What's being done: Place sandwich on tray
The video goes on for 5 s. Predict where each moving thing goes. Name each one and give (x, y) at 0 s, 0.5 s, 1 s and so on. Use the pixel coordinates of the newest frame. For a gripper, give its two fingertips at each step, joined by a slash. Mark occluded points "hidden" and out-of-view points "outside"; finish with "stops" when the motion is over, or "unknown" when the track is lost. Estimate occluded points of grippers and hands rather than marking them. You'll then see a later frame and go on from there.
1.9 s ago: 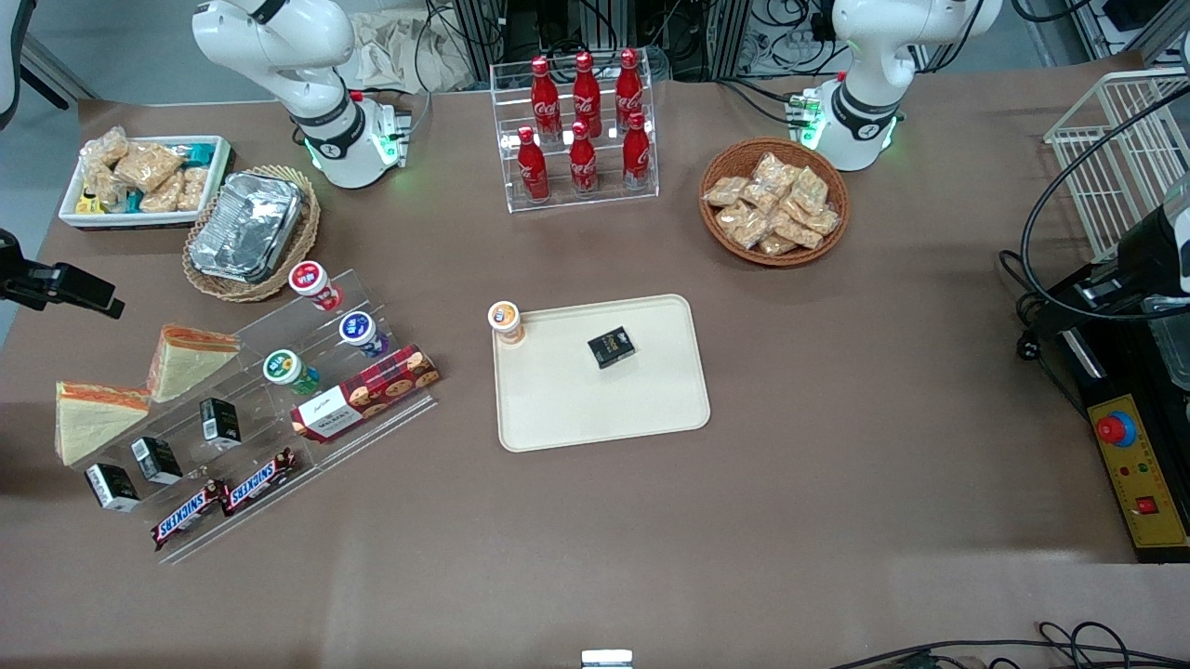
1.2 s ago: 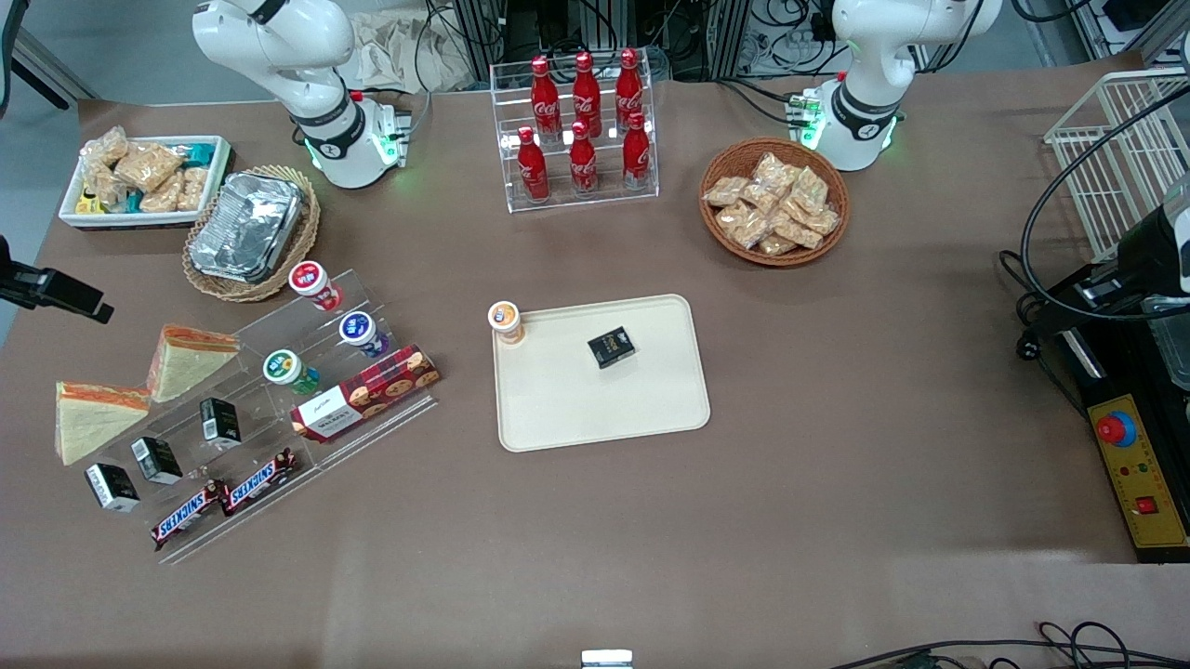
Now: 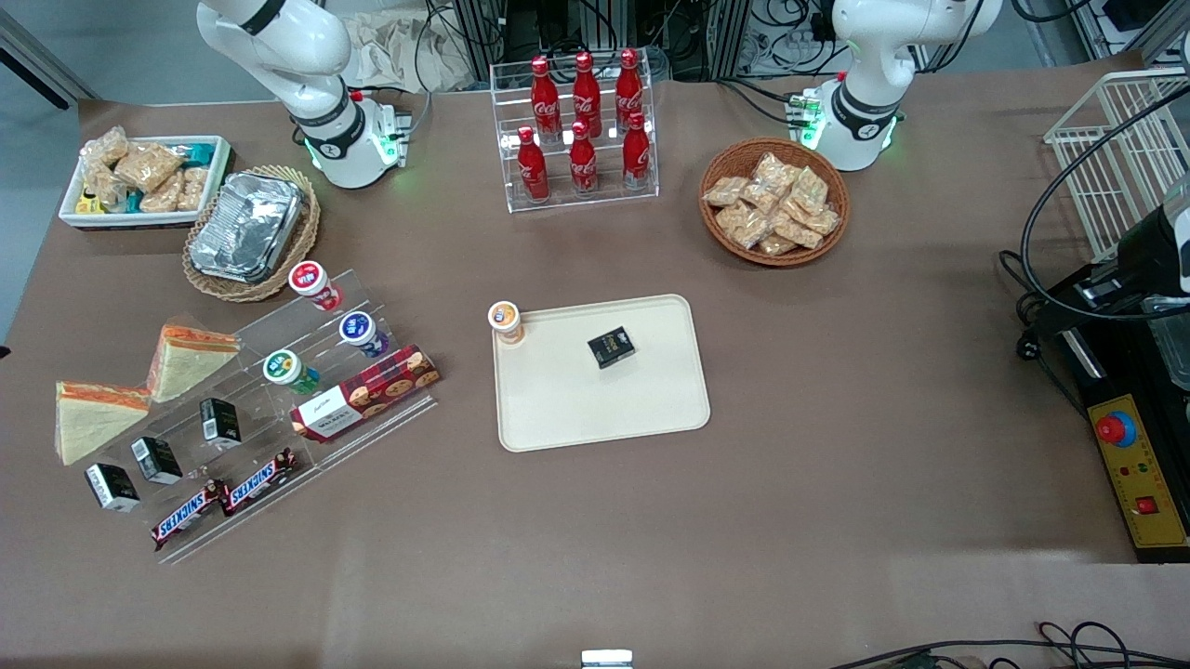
triangular sandwich: (93, 416) (93, 416) (93, 416) (93, 416) (93, 416) (93, 416) (94, 418) (71, 416) (56, 398) (153, 383) (262, 371)
black robot gripper: (4, 346)/(9, 353) (25, 316)/(46, 368) (48, 333)/(59, 385) (51, 352)/(55, 404) (64, 367)/(65, 419) (73, 379)/(76, 433) (83, 385)/(94, 430) (61, 380)/(76, 421) (45, 360)/(63, 399) (151, 351)/(158, 377) (268, 337)/(263, 359)

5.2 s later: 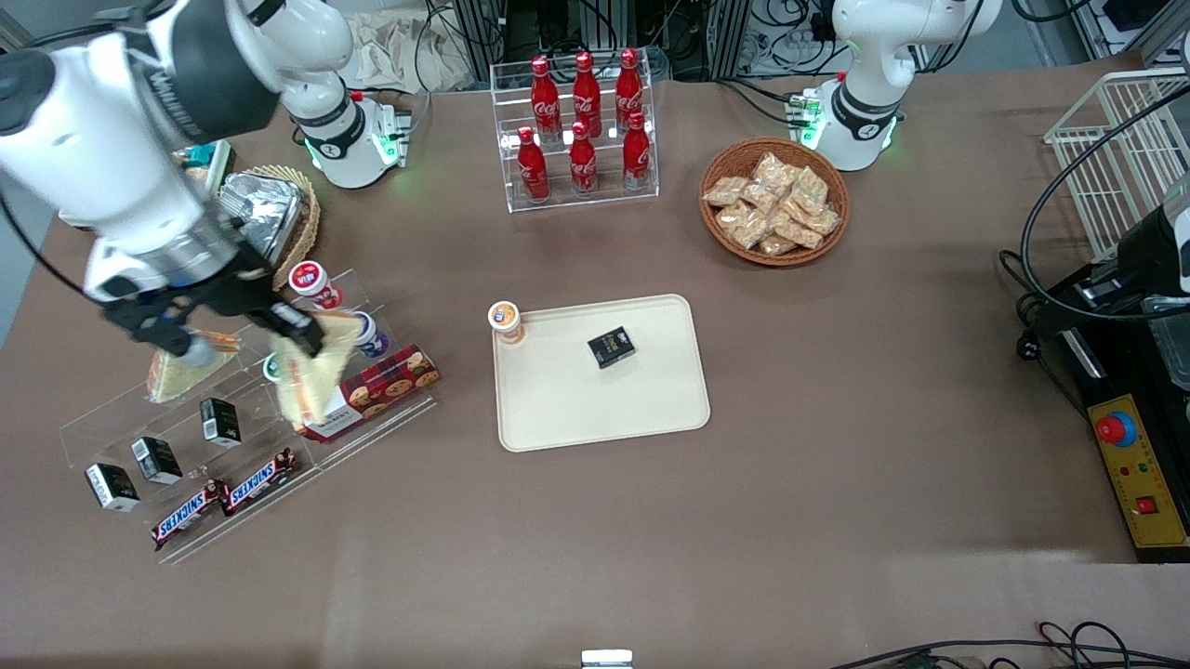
triangular sandwich: (312, 366) (432, 363) (537, 374) (587, 392) (586, 402) (593, 405) stops
black robot gripper: (322, 329)/(310, 353) (444, 331)/(419, 343) (540, 347)/(515, 363) (579, 375)/(566, 394) (575, 391)/(569, 410) (581, 395)/(577, 415) (586, 396)/(583, 417) (581, 395)/(579, 424) (569, 390)/(561, 422) (521, 356)/(491, 382) (417, 314)/(385, 341)

